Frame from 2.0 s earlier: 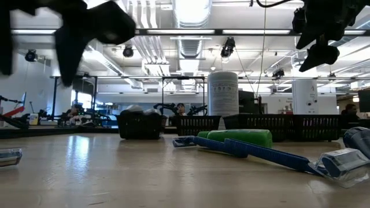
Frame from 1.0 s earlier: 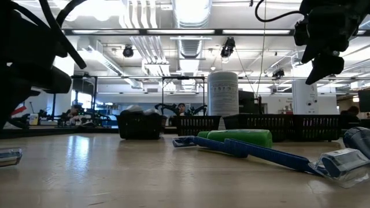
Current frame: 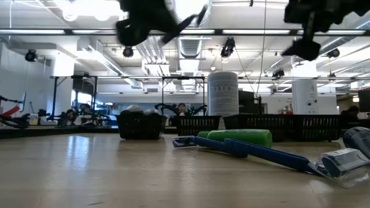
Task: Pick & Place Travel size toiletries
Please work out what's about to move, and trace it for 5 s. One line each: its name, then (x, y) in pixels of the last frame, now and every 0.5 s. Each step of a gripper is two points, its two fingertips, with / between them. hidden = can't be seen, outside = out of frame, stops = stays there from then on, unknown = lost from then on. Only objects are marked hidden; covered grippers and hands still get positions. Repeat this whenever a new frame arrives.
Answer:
blue razor with clear cap: (178, 28) hidden hidden hidden (245, 14) (243, 72) hidden hidden hidden hidden hidden
robot's left gripper: (177, 36)/(178, 34) (224, 7)/(225, 5) (256, 5)/(257, 2) (261, 4)/(262, 2) (252, 29)/(256, 21) (208, 58)/(223, 46) (174, 66)/(188, 56) (160, 77)/(169, 70) (156, 86)/(155, 82) (151, 90)/(154, 82) (130, 102)/(134, 94)
robot's right gripper: (285, 22)/(281, 55) outside/(252, 17) outside/(245, 17) outside/(242, 18) (240, 20)/(240, 21) (237, 80)/(237, 82) (243, 113)/(246, 116) (240, 102)/(251, 111) (266, 86)/(281, 98) (255, 97)/(270, 108) (238, 121)/(258, 132)

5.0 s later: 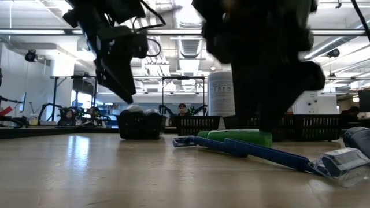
blue razor with clear cap: (298, 161) (288, 159) (297, 160) (295, 112) (274, 63) hidden hidden hidden hidden hidden hidden
robot's left gripper: (130, 102)/(134, 94) (126, 105)/(124, 98) (128, 103)/(121, 97) (129, 102)/(122, 97) (126, 92)/(120, 91) (127, 84)/(127, 86) (126, 85)/(129, 86) (123, 87)/(125, 88) (112, 99)/(112, 100) (105, 104)/(102, 103) (104, 104)/(101, 103)
robot's right gripper: (238, 121)/(258, 132) (232, 154)/(260, 161) (255, 175)/(263, 175) (307, 131)/(308, 132) (253, 69)/(254, 69) (251, 108)/(252, 108) (250, 117)/(256, 118) (228, 97)/(241, 102) (203, 100)/(221, 112) (184, 117)/(211, 124) (192, 125)/(228, 131)

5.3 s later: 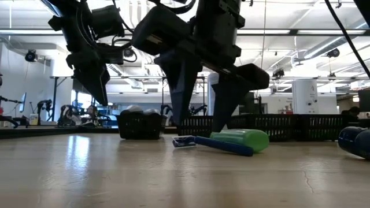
blue razor with clear cap: (213, 145) (212, 145) (224, 130) (238, 111) (247, 99) hidden hidden hidden hidden hidden hidden
small green bottle: (240, 140) (244, 140) (244, 139) (243, 139) (242, 139) (241, 140) (240, 139) (240, 139) (243, 140) (250, 93) (293, 86)
robot's left gripper: (104, 104)/(101, 103) (104, 104)/(101, 103) (110, 102)/(107, 101) (112, 101)/(110, 100) (111, 102)/(108, 100) (110, 102)/(108, 100) (111, 102)/(109, 100) stops
robot's right gripper: (180, 122)/(214, 131) (189, 149)/(213, 150) (208, 151)/(209, 151) (237, 68)/(238, 68) (255, 111)/(258, 111) (242, 105)/(257, 104) (200, 94)/(224, 102) (222, 119)/(229, 120) (234, 153)/(251, 151) (247, 116)/(251, 117) (298, 82)/(305, 83)

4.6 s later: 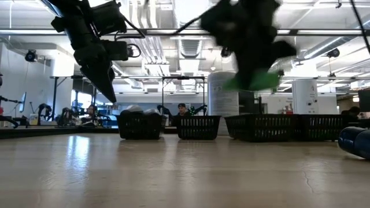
small green bottle: (251, 81) (304, 87) hidden hidden hidden hidden hidden hidden hidden hidden hidden
dark blue deodorant stick: (360, 143) (360, 143) (360, 143) (360, 143) (333, 136) (250, 113) hidden hidden hidden hidden hidden
robot's left gripper: (113, 101)/(111, 98) (113, 101)/(111, 98) (112, 101)/(112, 98) (113, 101)/(112, 98) (113, 101)/(112, 97) (111, 102)/(111, 97) (110, 102)/(110, 97) (107, 85)/(104, 75) (84, 31)/(76, 14) (100, 53)/(94, 37) (100, 80)/(97, 66)
robot's right gripper: (244, 93)/(250, 94) (295, 92)/(305, 93) (280, 93)/(304, 96) (333, 108)/outside (367, 169)/outside (205, 88)/(213, 92) (192, 95)/(207, 102) outside/(210, 26) outside/(251, 2) outside/(276, 22) (283, 21)/(273, 39)

